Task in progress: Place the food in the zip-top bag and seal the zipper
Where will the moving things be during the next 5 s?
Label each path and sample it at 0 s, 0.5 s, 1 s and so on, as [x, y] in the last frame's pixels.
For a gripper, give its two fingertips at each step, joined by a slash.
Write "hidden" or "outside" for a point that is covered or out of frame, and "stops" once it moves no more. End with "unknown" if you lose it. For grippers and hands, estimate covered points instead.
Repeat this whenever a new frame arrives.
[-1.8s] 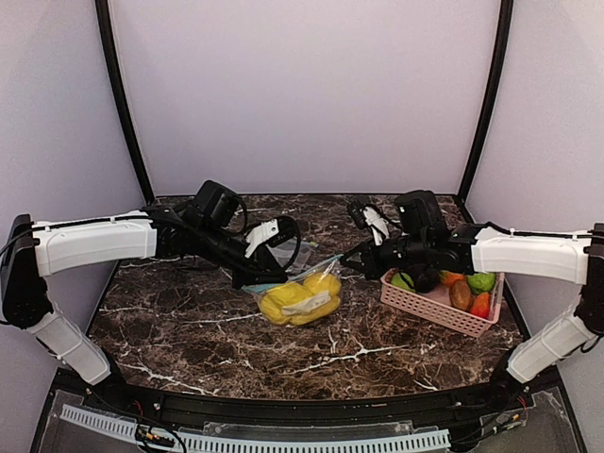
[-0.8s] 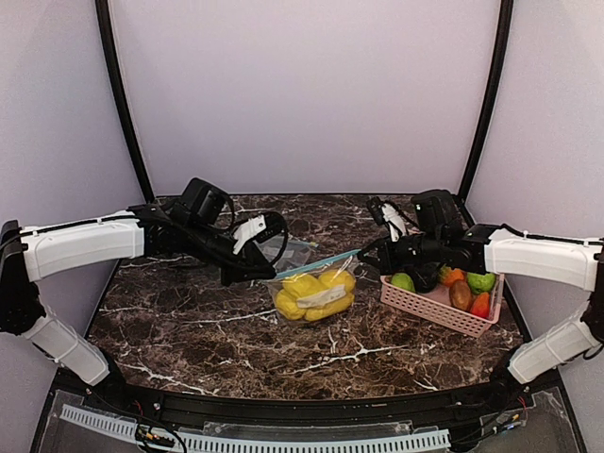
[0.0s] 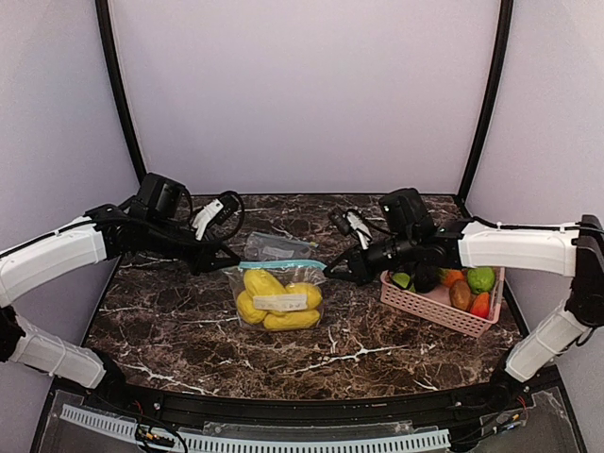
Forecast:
zip-top bag of yellow food: [278, 296] [240, 299] [212, 299] [214, 292] [217, 287] stops
empty clear zip-top bag with blue zipper: [277, 251] [277, 251] [277, 251] [277, 251] [277, 251] [277, 251] [278, 249] [282, 244] [285, 259] [287, 276] [289, 291]
left gripper: [240, 259]/[239, 262] [213, 251]/[202, 263] [202, 236]/[188, 250] [211, 224]/[205, 233] [214, 223]/[212, 228] [210, 231]/[208, 235] [209, 231]/[207, 235] [204, 229]/[202, 233] [226, 229]/[225, 234] [250, 230]/[249, 235] [271, 232]/[271, 237]
right gripper: [324, 270]/[325, 274] [279, 275]/[280, 279] [243, 276]/[245, 280] [273, 255]/[275, 260] [301, 244]/[304, 250] [298, 258]/[301, 263] [294, 259]/[296, 263] [299, 250]/[301, 253] [311, 255]/[313, 259] [324, 260]/[326, 265] [334, 264]/[336, 269]

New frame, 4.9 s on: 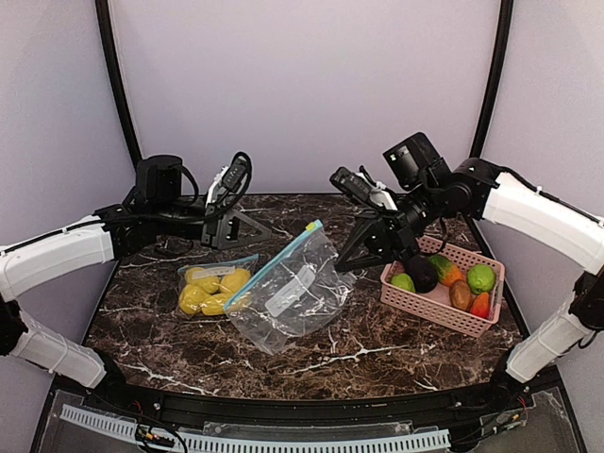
empty clear zip-top bag with blue zipper: [290, 291] [285, 291] [280, 291] [277, 296] [277, 300] [279, 299] [279, 301] [279, 302] [281, 291] [288, 285] [302, 275]
left gripper: [271, 231]/[270, 236] [276, 239]/[275, 243] [281, 246]/[280, 250] [284, 257]/[283, 261] [285, 264]/[283, 268] [286, 266]/[284, 270] [289, 258]/[288, 263] [292, 252]/[291, 255] [292, 248]/[291, 251] [292, 249]/[290, 253] [288, 256]/[287, 260]
right gripper: [335, 265]/[337, 270] [327, 256]/[330, 263] [320, 247]/[323, 256] [307, 237]/[310, 247] [296, 241]/[298, 246] [294, 244]/[296, 249] [293, 246]/[295, 250] [292, 247]/[293, 252] [295, 239]/[297, 243] [311, 228]/[313, 231] [329, 219]/[330, 223]

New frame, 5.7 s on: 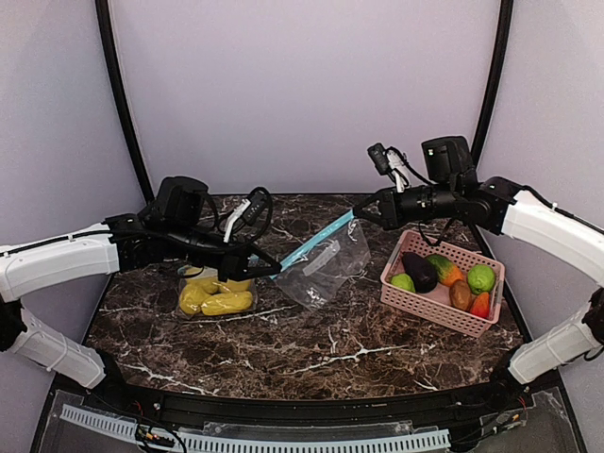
empty clear zip-top bag with blue zipper: [324, 260] [288, 255] [271, 263] [271, 271] [273, 274] [270, 274] [269, 271] [269, 268] [276, 277] [281, 287] [284, 290]
left gripper: [281, 267]/[280, 271] [261, 266]/[259, 271] [254, 275]/[248, 287] [261, 282]/[253, 298] [263, 285]/[255, 301] [264, 286]/[256, 302] [268, 291]/[261, 302] [274, 285]/[270, 291] [276, 255]/[274, 260] [282, 247]/[280, 252] [287, 251]/[286, 255]
right gripper: [353, 210]/[354, 213] [332, 214]/[334, 220] [298, 242]/[302, 248] [280, 237]/[289, 247] [280, 249]/[286, 255] [281, 254]/[285, 259] [281, 257]/[284, 262] [282, 255]/[283, 259] [286, 260]/[287, 264] [288, 270]/[289, 273] [287, 272]/[289, 276]

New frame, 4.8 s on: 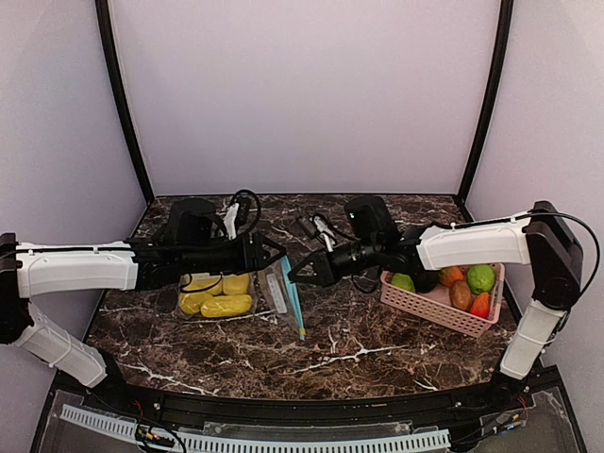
empty clear zip-top bag with blue zipper: [283, 293] [285, 290] [288, 290] [296, 297] [297, 291] [302, 282] [302, 280] [297, 277] [304, 275] [296, 273] [284, 271]
left gripper: [286, 249]/[285, 254] [287, 253]/[286, 257] [288, 256]/[287, 259] [287, 257]/[286, 260] [280, 261]/[279, 265] [278, 258]/[277, 263] [291, 263]/[290, 268] [302, 273]/[301, 277] [296, 270]/[295, 274] [278, 266]/[276, 273] [263, 264]/[261, 272]
right gripper: [288, 275]/[290, 278] [287, 272]/[289, 276] [287, 272]/[289, 276] [288, 272]/[290, 276] [294, 271]/[296, 275] [299, 263]/[301, 267] [298, 260]/[300, 264] [297, 259]/[298, 262] [297, 257]/[298, 261] [305, 258]/[307, 262] [310, 259]/[312, 265]

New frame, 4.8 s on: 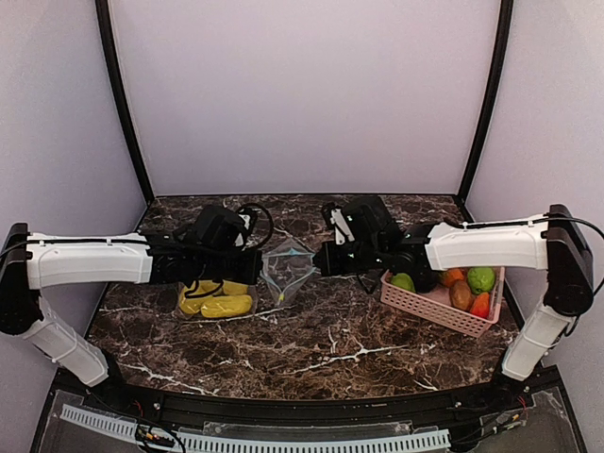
empty clear zip-top bag with blue zipper: [288, 271] [275, 271] [273, 271] [272, 271] [273, 272] [274, 271] [275, 271] [279, 271] [284, 271] [280, 265] [280, 263]
green and orange mango: [444, 271] [444, 271] [444, 271] [444, 271] [444, 270] [444, 268] [444, 266] [435, 238] [397, 245] [417, 270] [425, 280]
dark purple eggplant: [420, 272] [420, 272] [420, 272] [420, 272] [420, 272] [420, 270] [421, 268] [421, 268] [423, 267] [435, 264] [437, 263]
left gripper: [262, 263]/[261, 272] [263, 264]/[261, 273] [263, 264]/[260, 271] [262, 265]/[260, 269] [262, 267]/[261, 272] [264, 267]/[262, 271] [265, 267]/[264, 271] [269, 266]/[268, 271] [273, 266]/[272, 270] [271, 261]/[270, 265] [273, 259]/[272, 263]
right gripper: [312, 259]/[314, 264] [304, 260]/[308, 267] [388, 238]/[398, 250] [435, 250]/[444, 257] [439, 269]/[454, 263] [438, 270]/[454, 262] [438, 270]/[453, 261] [430, 243]/[443, 234] [393, 249]/[406, 239] [409, 270]/[422, 262] [391, 245]/[404, 257]

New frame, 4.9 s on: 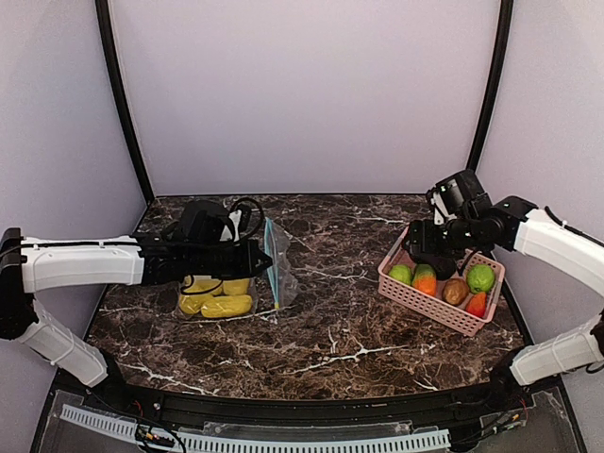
empty clear zip-top bag with blue zipper: [279, 264] [283, 258] [283, 255] [278, 258] [270, 262] [282, 267] [284, 271] [284, 272] [284, 272] [277, 276] [271, 277]
left gripper: [273, 260]/[272, 263] [277, 253]/[276, 257] [278, 250]/[277, 254] [272, 255]/[271, 259] [257, 266]/[256, 270] [264, 244]/[262, 250] [274, 249]/[270, 255] [272, 250]/[268, 256] [269, 246]/[266, 251] [265, 246]/[262, 251] [257, 249]/[254, 254]
right gripper: [402, 244]/[415, 257] [320, 251]/[328, 262] [274, 255]/[280, 266] [280, 258]/[283, 267] [284, 259]/[287, 268] [286, 264]/[290, 272] [286, 265]/[290, 274] [284, 266]/[288, 274] [283, 267]/[288, 275] [283, 266]/[288, 280] [335, 254]/[341, 267]

